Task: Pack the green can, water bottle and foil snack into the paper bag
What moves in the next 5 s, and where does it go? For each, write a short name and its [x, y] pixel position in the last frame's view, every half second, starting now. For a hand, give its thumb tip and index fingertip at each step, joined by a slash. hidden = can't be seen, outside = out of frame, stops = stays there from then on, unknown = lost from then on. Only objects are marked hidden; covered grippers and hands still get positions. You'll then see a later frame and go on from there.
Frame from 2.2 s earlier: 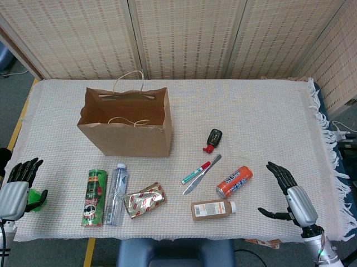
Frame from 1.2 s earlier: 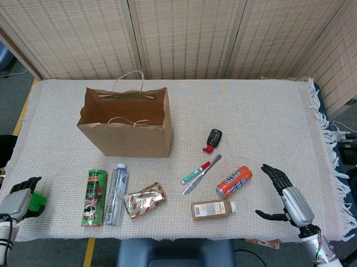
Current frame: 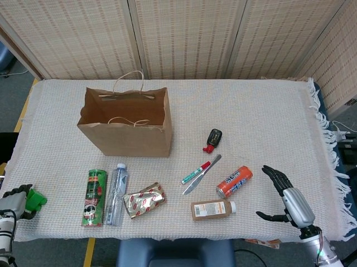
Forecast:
green toy block: [35, 200] [35, 194] [35, 164] [49, 106] [118, 103] [139, 121] hidden hidden hidden hidden hidden
left robot hand: [35, 211]/[32, 185] [36, 205]/[33, 181] [39, 175]/[30, 152] [57, 120]/[40, 92] [119, 116]/[114, 87] [133, 118]/[129, 86] [119, 112]/[118, 88] [84, 136]/[89, 126] [71, 169]/[79, 164] [77, 189]/[89, 184] [86, 197]/[99, 192]

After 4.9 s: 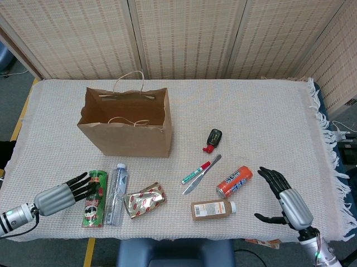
green chip can: [95, 199] [95, 199] [95, 198] [90, 190] [60, 152] [46, 112] [84, 104] [124, 110] [149, 120] [153, 127] [153, 127]
left robot hand: [85, 195]/[98, 190] [90, 203]/[104, 200] [92, 208]/[106, 206] [88, 201]/[101, 197] [62, 167]/[71, 150] [53, 126]/[48, 100] [92, 115]/[82, 89] [117, 121]/[111, 94] [115, 130]/[113, 105] [77, 139]/[83, 134] [86, 181]/[98, 172]

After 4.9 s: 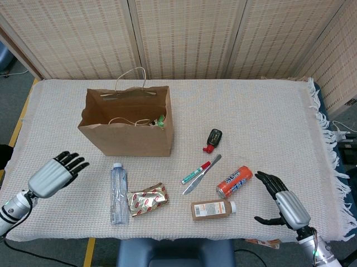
clear water bottle: [119, 195] [119, 194] [121, 194] [121, 194] [108, 193] [74, 158] [49, 126] [66, 105] [98, 101] [131, 116] [142, 118]
left robot hand: [77, 175]/[89, 164] [114, 198]/[129, 195] [123, 194]/[138, 191] [124, 192]/[139, 189] [108, 189]/[120, 187] [67, 158]/[78, 146] [46, 134]/[45, 117] [77, 116]/[60, 102] [111, 113]/[96, 95] [132, 132]/[127, 100] [107, 118]/[110, 106]

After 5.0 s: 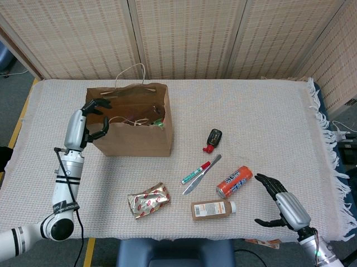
gold foil snack: [149, 201] [149, 201] [149, 201] [149, 201] [149, 201] [156, 200] [160, 197] [149, 196] [113, 183] [59, 152] [59, 115]
left robot hand: [107, 118]/[110, 106] [65, 133]/[70, 133] [86, 200]/[102, 181] [113, 212]/[129, 208] [136, 207]/[151, 202] [148, 207]/[164, 202] [153, 206]/[168, 199] [144, 205]/[157, 198] [107, 193]/[118, 182] [55, 162]/[60, 146] [55, 126]/[56, 107]

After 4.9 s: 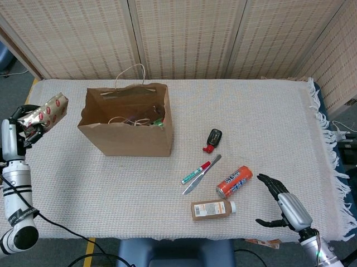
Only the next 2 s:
gold foil snack: [45, 115] [119, 113] [142, 131] [142, 128] [142, 128]
left robot hand: [41, 127]/[40, 107] [112, 123]/[118, 105] [145, 134]/[143, 100] [109, 138]/[101, 105] [50, 170]/[39, 139]

